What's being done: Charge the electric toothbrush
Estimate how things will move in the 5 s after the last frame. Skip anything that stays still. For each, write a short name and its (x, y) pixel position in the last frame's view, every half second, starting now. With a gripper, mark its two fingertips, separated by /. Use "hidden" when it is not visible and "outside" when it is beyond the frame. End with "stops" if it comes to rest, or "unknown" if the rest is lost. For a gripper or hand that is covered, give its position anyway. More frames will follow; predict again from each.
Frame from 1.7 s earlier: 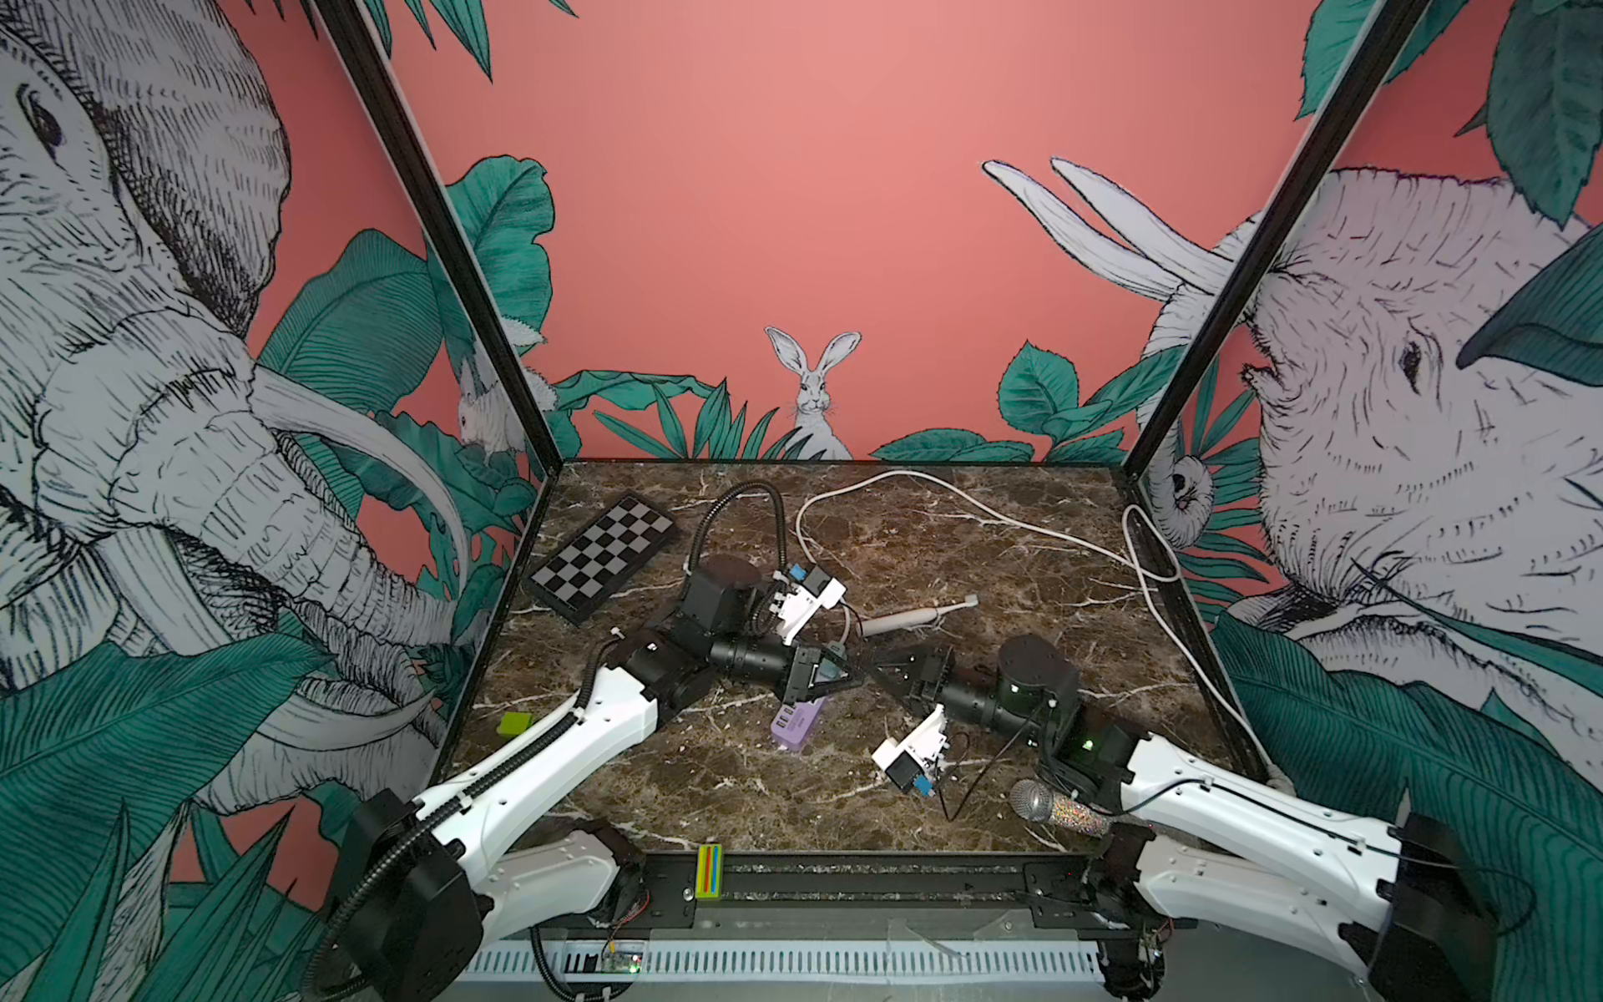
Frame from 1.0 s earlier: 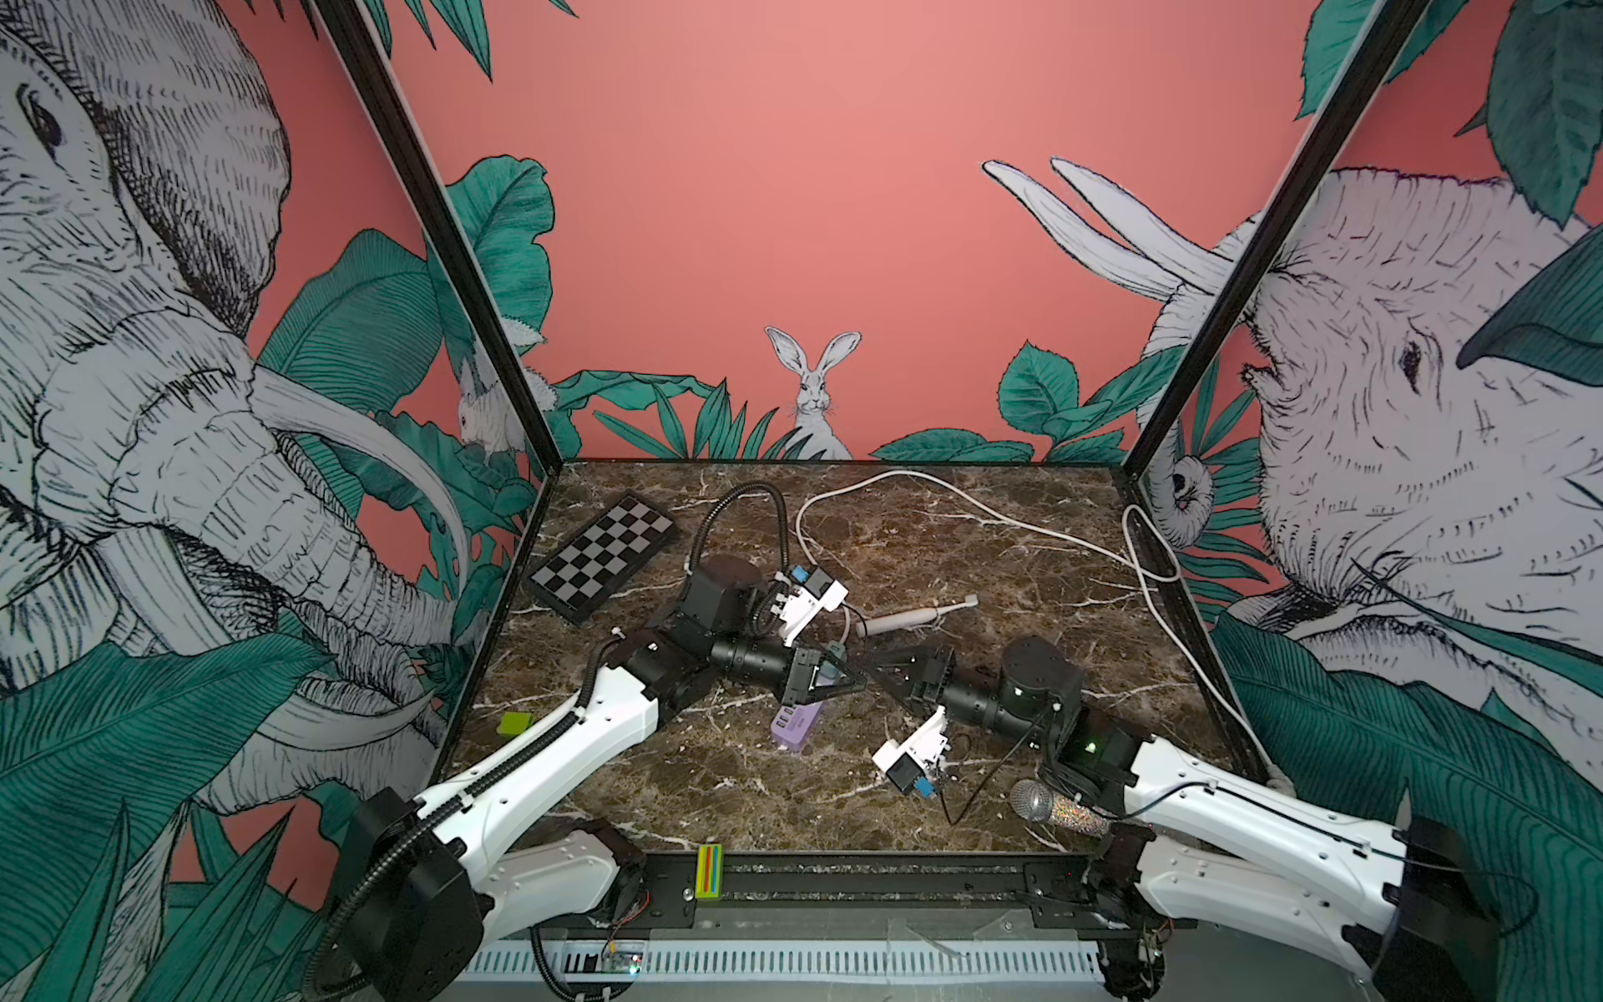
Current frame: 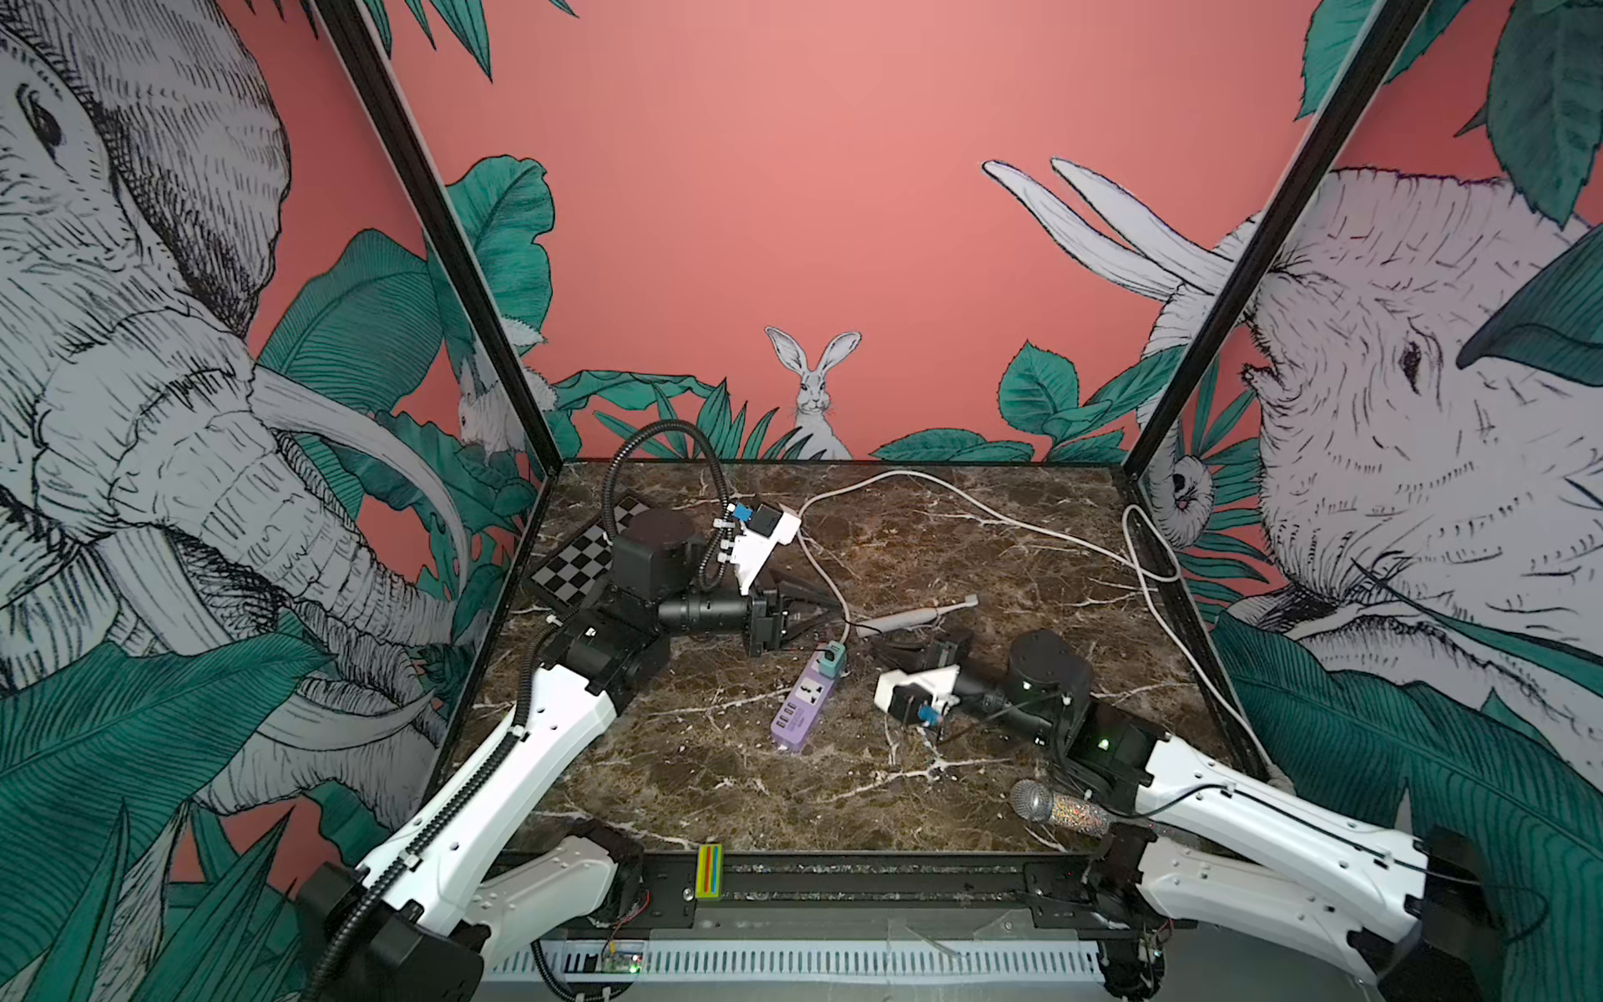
thin black charging cable: (877, 656) (862, 649) (847, 641) (847, 641) (843, 641) stops
robot's left gripper: (831, 594)/(840, 609) (841, 578)/(847, 602) (853, 594)/(853, 614) (856, 604)/(856, 609) stops
robot's right gripper: (873, 646)/(874, 643) (859, 605)/(860, 602) (846, 616)/(846, 614) (844, 618)/(845, 615) (859, 619)/(866, 590) (867, 618)/(870, 601) (862, 615)/(864, 600) (859, 636)/(864, 617) (853, 632)/(854, 630) (854, 629)/(854, 626) (868, 628)/(877, 599)

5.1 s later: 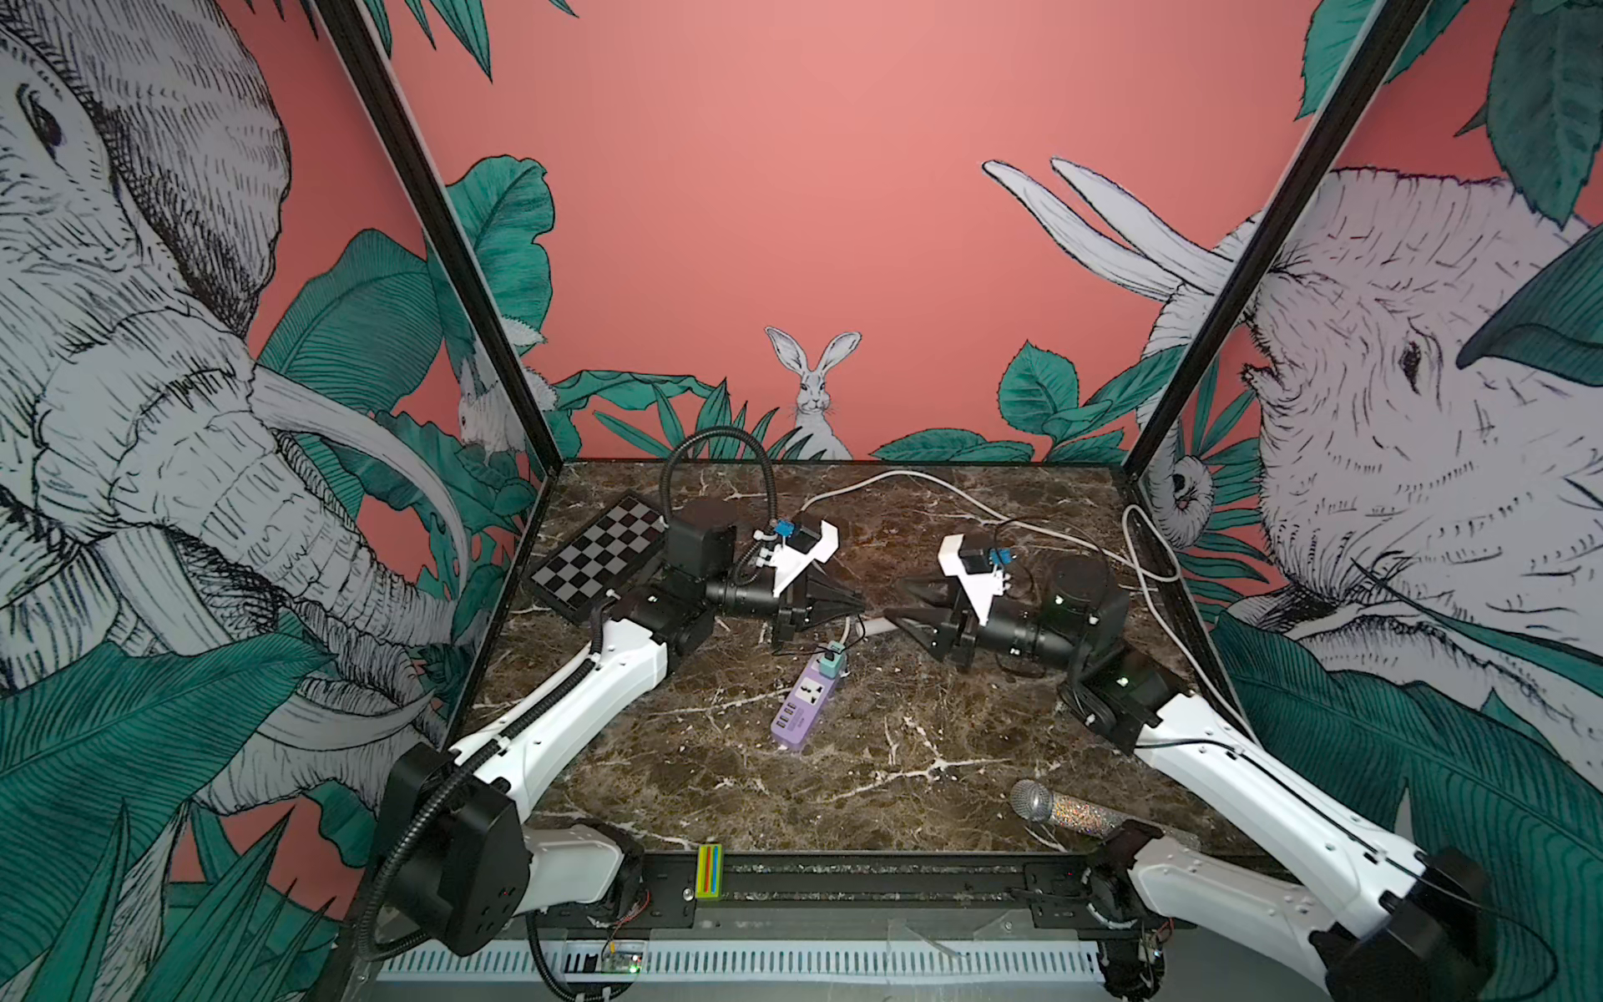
white electric toothbrush: (912, 616) (912, 616) (909, 616) (911, 616) (914, 616) (918, 617) (923, 618) (927, 619) (927, 619) (929, 619) (957, 539)
thin black charging cable: (832, 644) (789, 664) (781, 669) (784, 668) (786, 667) (786, 666) (786, 666) (786, 666) (786, 666) (786, 666) (804, 647)
robot's left gripper: (864, 605)/(864, 607) (819, 598)/(820, 598) (819, 601)/(820, 602) (829, 609)/(830, 610) stops
robot's right gripper: (886, 610)/(898, 583) (924, 604)/(948, 619) (908, 589)/(932, 616) (914, 597)/(931, 620) (910, 602)/(923, 616) (920, 606)/(946, 620) (917, 607)/(940, 626) (907, 613)/(928, 629) (904, 625)/(924, 639) (905, 638)/(923, 649) (918, 618)/(929, 625)

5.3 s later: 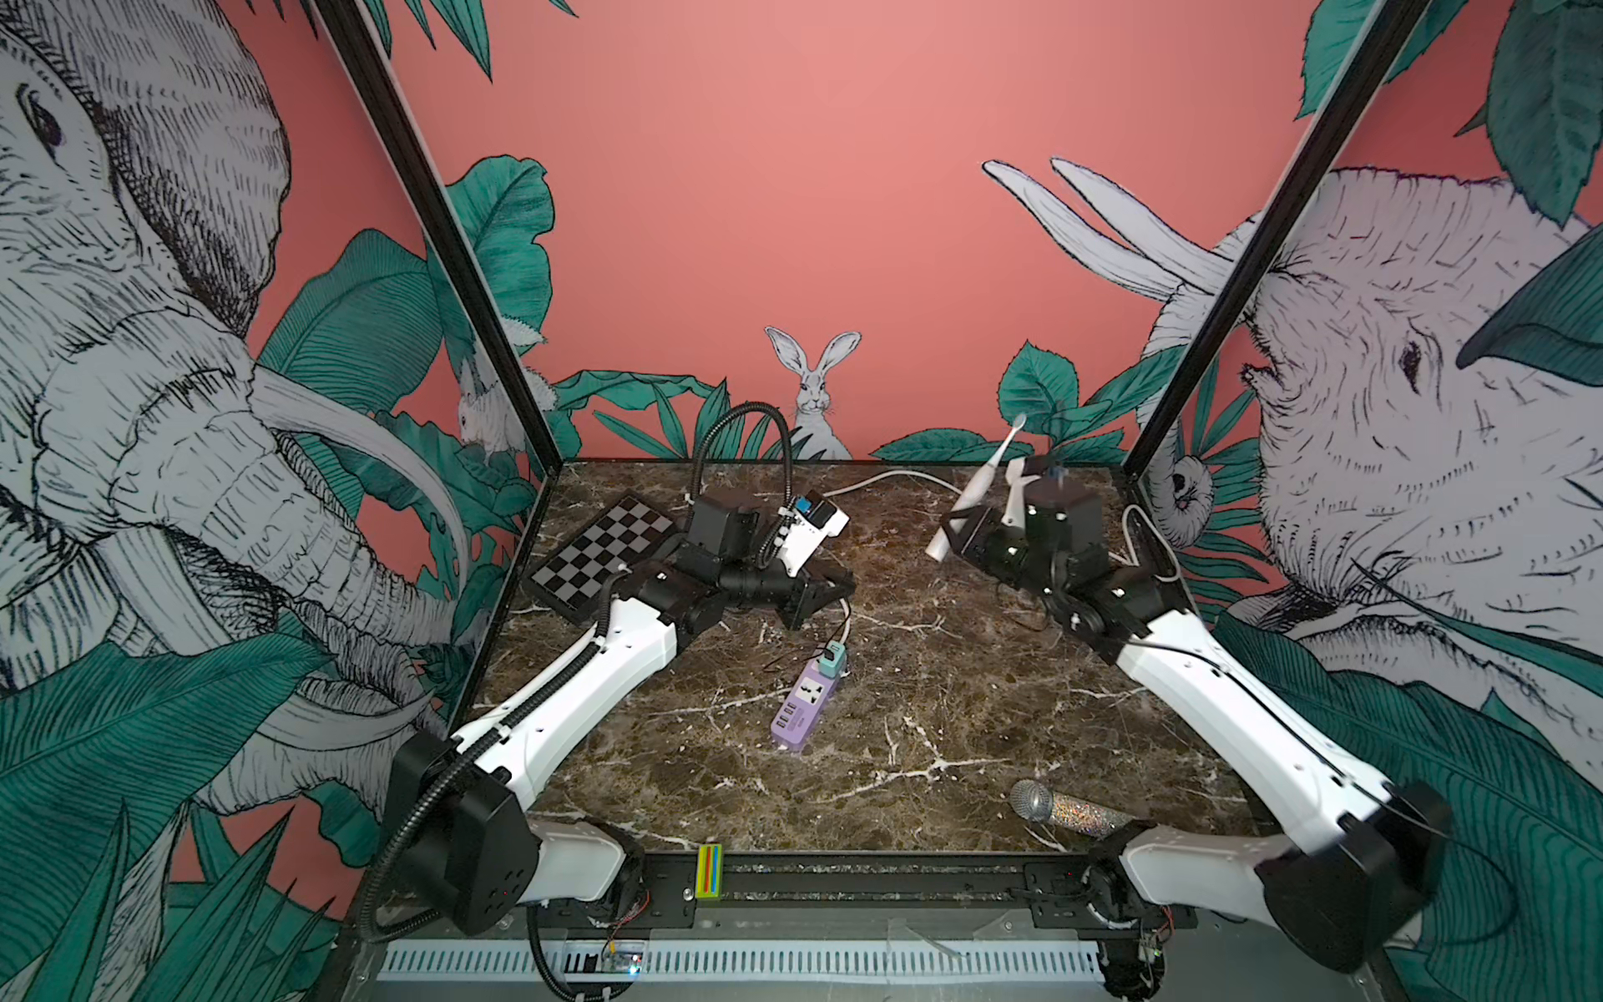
white electric toothbrush: (972, 496) (947, 436) (929, 436) (929, 432) (921, 439) (915, 445) (912, 448) (914, 449) (912, 453) (909, 460) (908, 467)
thin black charging cable: (814, 636) (852, 619) (867, 616) (879, 611) stops
robot's left gripper: (854, 587)/(854, 588) (886, 558)/(887, 559) (891, 569)/(891, 570) (896, 559)/(896, 560) (904, 562)/(904, 563) (902, 567)/(903, 567) stops
robot's right gripper: (943, 519)/(953, 525) (919, 470)/(927, 470) (906, 478)/(912, 475) (904, 473)/(908, 476) (900, 475)/(902, 478) (898, 481)/(900, 483) (897, 489)/(899, 491) (900, 489)/(902, 491) (896, 494)/(898, 496) (894, 500)/(896, 501) (894, 509)/(897, 511)

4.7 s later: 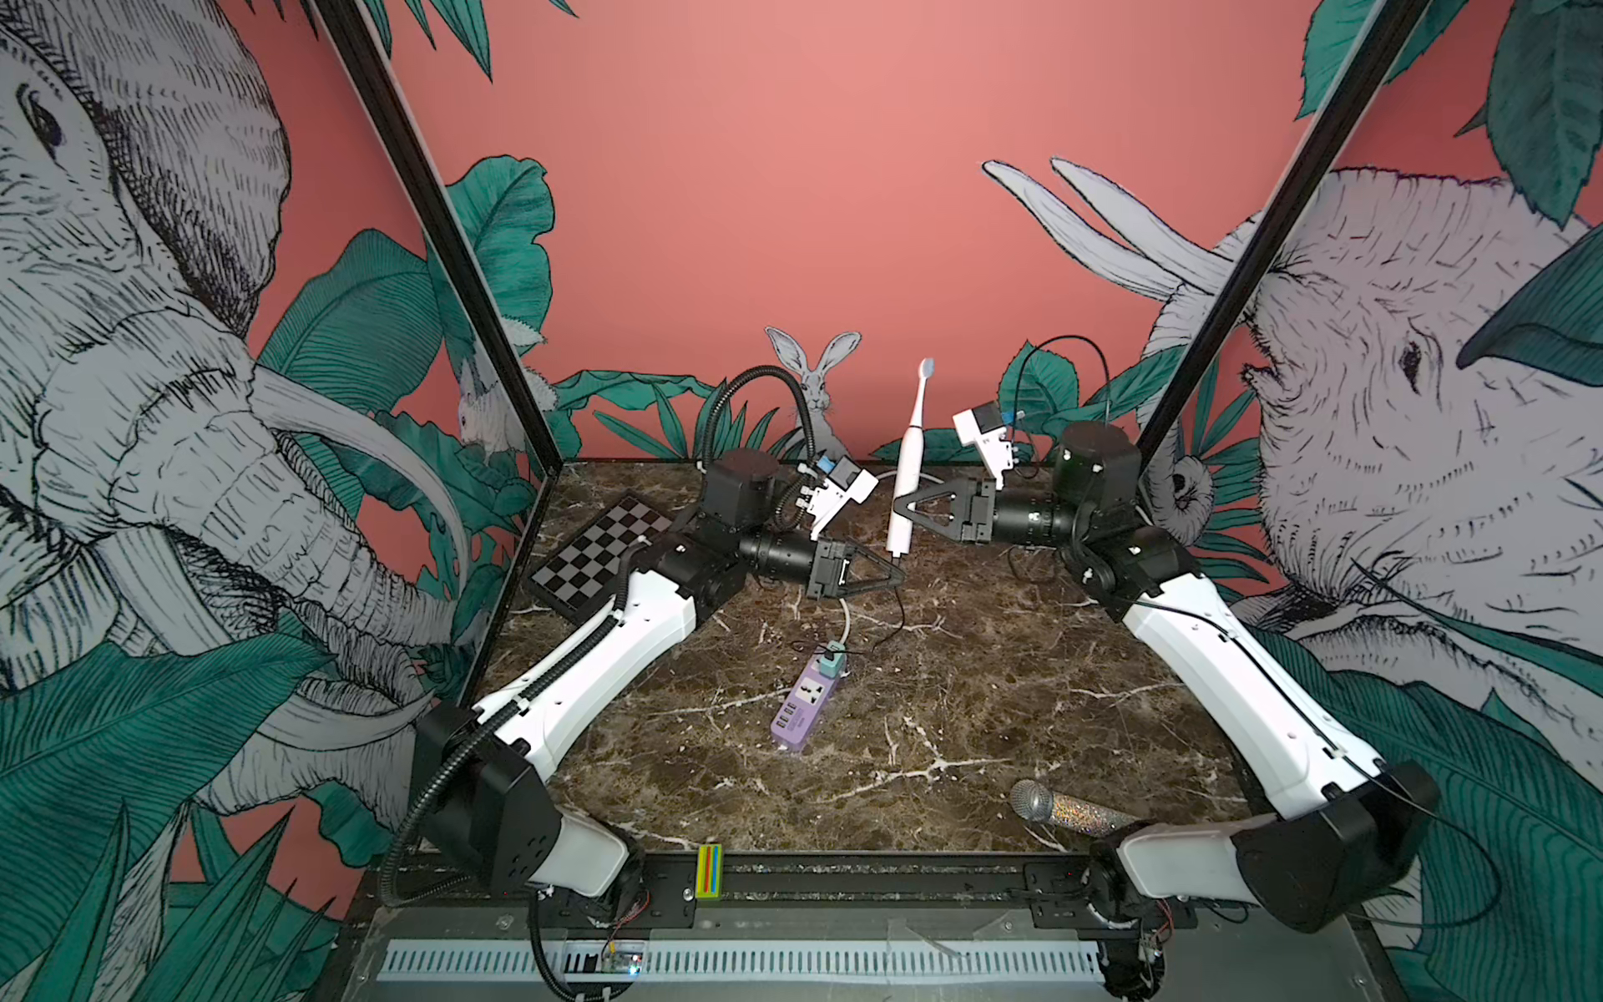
white electric toothbrush: (909, 463) (907, 471) (903, 471) (898, 471) (898, 468) (899, 468) (901, 471) (920, 483) (949, 508) (972, 538) (973, 573)
thin black charging cable: (889, 616) (887, 621) (886, 621) (885, 621) (883, 620) (880, 620) (878, 621) (892, 633) (906, 655) (912, 677) (912, 692)
robot's left gripper: (900, 576)/(901, 577) (898, 582)/(898, 582) (898, 581)/(899, 582) (896, 580)/(896, 581) (892, 573)/(892, 574) (889, 572)/(889, 573) (884, 572)/(884, 573) (860, 548)/(869, 563) (775, 579)/(801, 591) (753, 578)/(796, 605) (738, 571)/(785, 605)
robot's right gripper: (894, 506)/(896, 508) (892, 513)/(895, 514) (888, 512)/(890, 514) (886, 515)/(889, 515) (884, 510)/(887, 510) (884, 512)/(887, 512) (882, 517)/(884, 517) (897, 526)/(902, 528) (928, 548)/(934, 552) (955, 558)/(963, 563) (953, 601)/(962, 606)

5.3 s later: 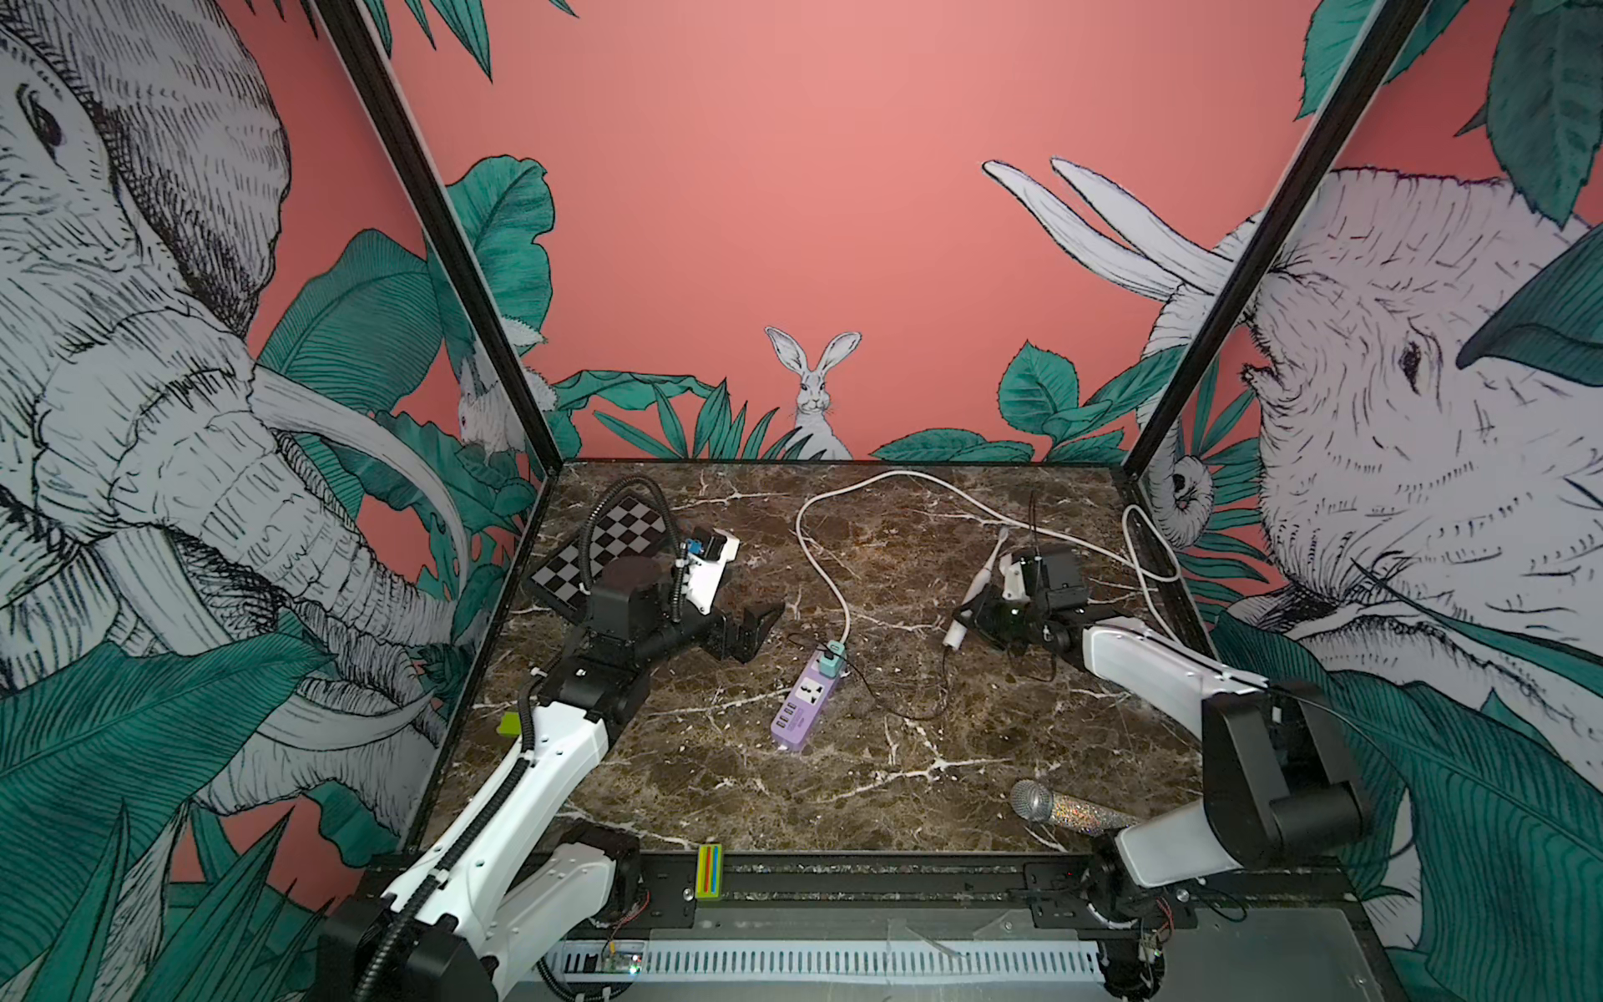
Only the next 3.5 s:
robot's left gripper: (732, 574)/(781, 606) (715, 580)/(768, 607) (662, 566)/(727, 583) (579, 582)/(648, 573) (598, 603)/(660, 599) stops
robot's right gripper: (956, 614)/(965, 621) (955, 626)/(965, 634) (999, 567)/(1050, 592) (1081, 595)/(1147, 613) (1082, 595)/(1148, 608) (1065, 602)/(1127, 609) (1034, 601)/(1094, 602) (1032, 595)/(1093, 597)

